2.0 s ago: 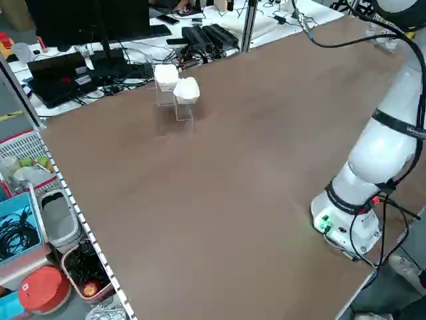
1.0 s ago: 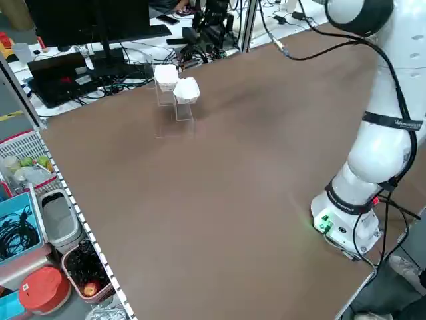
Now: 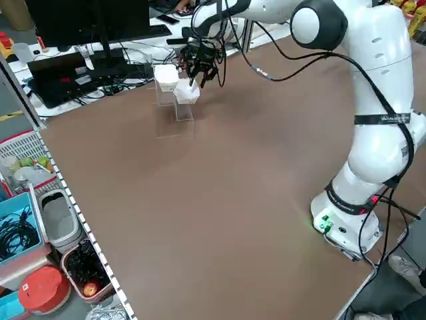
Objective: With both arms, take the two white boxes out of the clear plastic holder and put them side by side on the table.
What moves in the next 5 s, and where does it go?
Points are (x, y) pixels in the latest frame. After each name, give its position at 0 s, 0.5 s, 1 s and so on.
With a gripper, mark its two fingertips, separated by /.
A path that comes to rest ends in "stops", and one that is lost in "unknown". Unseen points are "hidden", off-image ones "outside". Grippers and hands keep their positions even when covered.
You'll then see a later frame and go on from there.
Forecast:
white box: (186, 91) (203, 83) (220, 75) (241, 70) (279, 76) (317, 81) (327, 85) (330, 87) stops
left gripper: (190, 85)/(202, 87) (206, 77)/(216, 80) (222, 69)/(230, 74) (242, 64)/(248, 69) (280, 68)/(285, 73) (317, 73)/(322, 77) (318, 69)/(324, 74) (293, 58)/(301, 59) (253, 52)/(263, 50) (217, 59)/(229, 61) (181, 67)/(195, 72)

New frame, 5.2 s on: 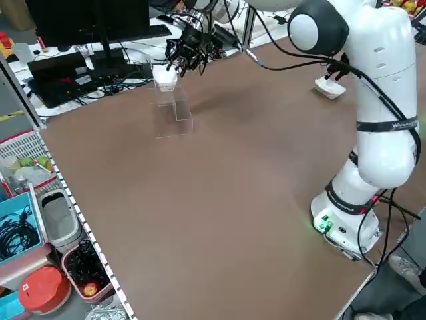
white box: (329, 87) (329, 87) (329, 87) (328, 84) (327, 77) (330, 60) hidden hidden hidden (314, 53) (315, 53)
white box: (166, 77) (166, 77) (184, 65) (218, 56) (261, 52) (302, 56) (319, 73) (326, 84) stops
left gripper: (167, 70)/(181, 77) (168, 81)/(177, 84) (188, 65)/(194, 69) (222, 56)/(227, 60) (265, 52)/(270, 56) (305, 55)/(310, 59) (321, 67)/(326, 71) (317, 67)/(322, 70) (291, 47)/(299, 46) (265, 27)/(276, 23) outside
right gripper: (326, 79)/(335, 81) (327, 81)/(334, 82) (328, 82)/(333, 83) (329, 80)/(332, 80) (329, 72)/(333, 73) (332, 55)/(335, 56) (334, 46)/(337, 47) (333, 43)/(336, 44) (329, 46)/(331, 48) (324, 50)/(326, 53) (323, 48)/(329, 53)

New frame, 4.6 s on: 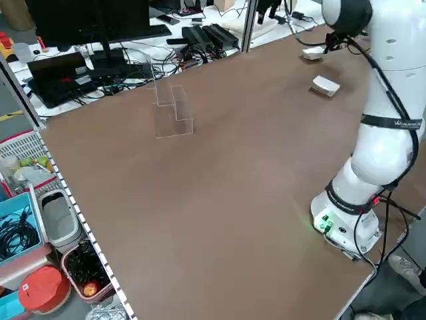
white box: (326, 86) (326, 86) (326, 86) (326, 86) (326, 86) (326, 86) (326, 86) (326, 86) (326, 86) (326, 85) (331, 63)
right gripper: (324, 51)/(326, 53) (323, 47)/(330, 52) (322, 43)/(334, 51) (322, 44)/(336, 51) (323, 52)/(334, 53) (323, 62)/(331, 61) (322, 73)/(329, 70) (322, 79)/(328, 75) (323, 84)/(328, 79) (323, 83)/(328, 79) (332, 61)/(335, 57)

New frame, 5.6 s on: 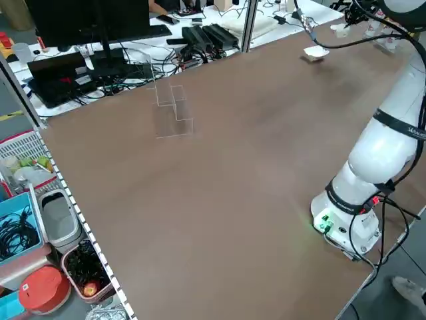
white box: (340, 30) (346, 23) (341, 33) (337, 40) (335, 44) (334, 47) stops
right gripper: (344, 27)/(347, 25) (351, 25)/(353, 21) (346, 35)/(349, 30) (343, 42)/(345, 37) (341, 45)/(344, 41) (340, 47)/(343, 43) (342, 39)/(349, 40) (343, 32)/(355, 37) (344, 28)/(358, 35) outside outside

